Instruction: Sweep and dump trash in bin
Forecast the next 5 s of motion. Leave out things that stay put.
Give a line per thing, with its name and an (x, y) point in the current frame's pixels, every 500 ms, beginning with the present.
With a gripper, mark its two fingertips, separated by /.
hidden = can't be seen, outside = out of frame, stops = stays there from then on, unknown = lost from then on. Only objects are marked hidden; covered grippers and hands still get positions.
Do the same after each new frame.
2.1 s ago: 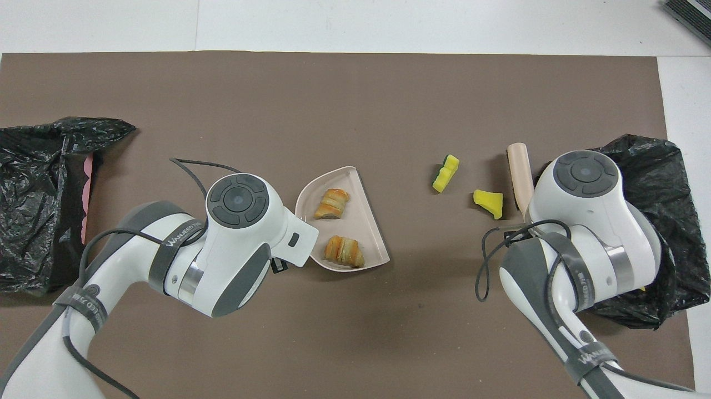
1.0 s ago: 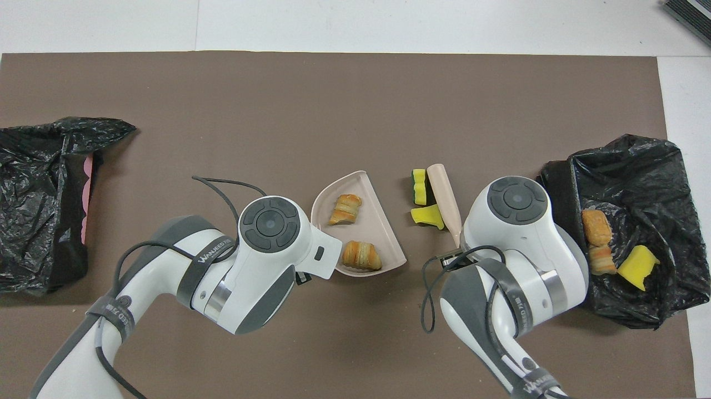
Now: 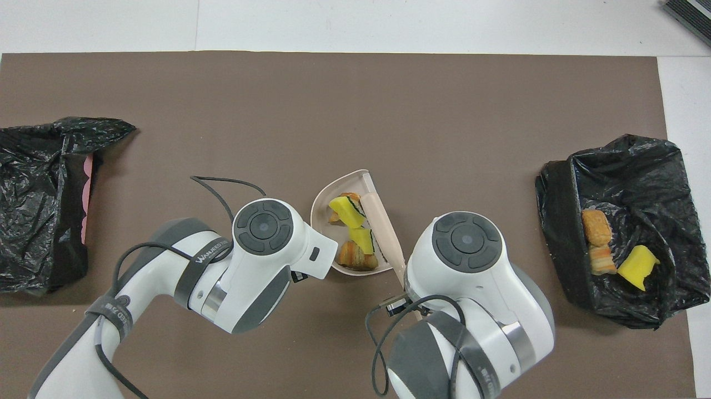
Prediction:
beige dustpan: (345, 227) (320, 213) (306, 204) (265, 176) (188, 169) (101, 191) (26, 214) (0, 215) hidden hidden (14, 166)
beige hand brush: (393, 250) (398, 260) (386, 280) (352, 319) (331, 338) (330, 345) (334, 346) stops
yellow sponge piece: (345, 211) (341, 194) (333, 186) (297, 158) (223, 152) (137, 175) (54, 198) (13, 193) (10, 180) stops
yellow sponge piece: (361, 239) (346, 224) (335, 217) (296, 192) (220, 187) (131, 211) (45, 234) (3, 237) hidden (16, 214) (16, 214)
small croissant piece: (343, 207) (322, 193) (312, 186) (275, 156) (201, 149) (114, 167) (34, 185) (0, 184) hidden (46, 192) (47, 193)
larger croissant piece: (357, 255) (331, 240) (321, 234) (277, 209) (200, 204) (108, 225) (42, 245) hidden hidden (18, 250) (19, 249)
robot's left gripper: (296, 255)/(291, 242) (268, 235)/(264, 222) (254, 225)/(251, 212) (208, 191)/(207, 177) (128, 179)/(128, 164) (28, 191)/(30, 175) outside outside outside outside outside
robot's right gripper: (422, 301)/(410, 306) (426, 313)/(413, 318) (401, 342)/(386, 344) (364, 387)/(349, 387) outside outside outside (360, 389)/(316, 386) (405, 359)/(356, 348) (489, 284)/(436, 280) (581, 230)/(520, 227)

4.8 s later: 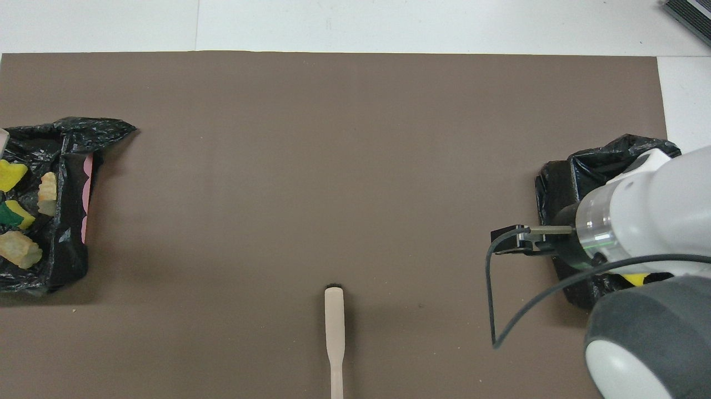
beige dustpan: (0, 161) (40, 175) (140, 185) (237, 188) (315, 181) (323, 185) stops
robot's left gripper: outside outside (66, 223)/(57, 208) (210, 236)/(197, 228) (297, 232)/(283, 227) (329, 229)/(316, 228) (340, 226)/(312, 227) (333, 221)/(291, 224) (272, 186)/(228, 198) (189, 161)/(141, 169) (115, 165)/(58, 163)
robot's right gripper: (556, 250)/(498, 247) (615, 190)/(551, 185) (638, 201)/(573, 193) (647, 213)/(582, 203) (643, 213)/(577, 205) (636, 212)/(572, 206) (632, 205)/(569, 200) stops

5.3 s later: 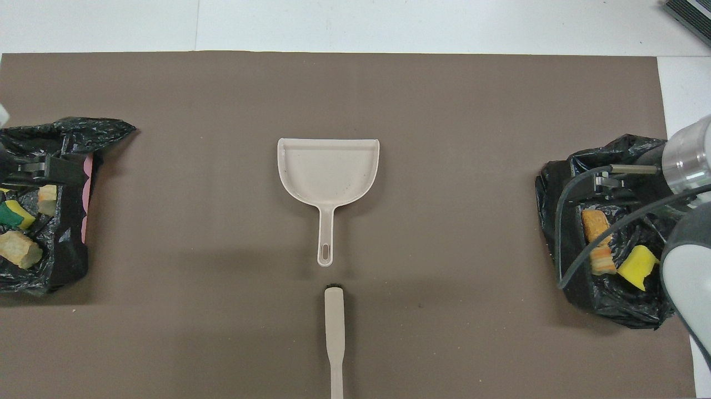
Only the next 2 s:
robot's left gripper: (77, 180)/(16, 182) (60, 202)/outside (77, 207)/(14, 207) (84, 210)/(19, 208) unknown

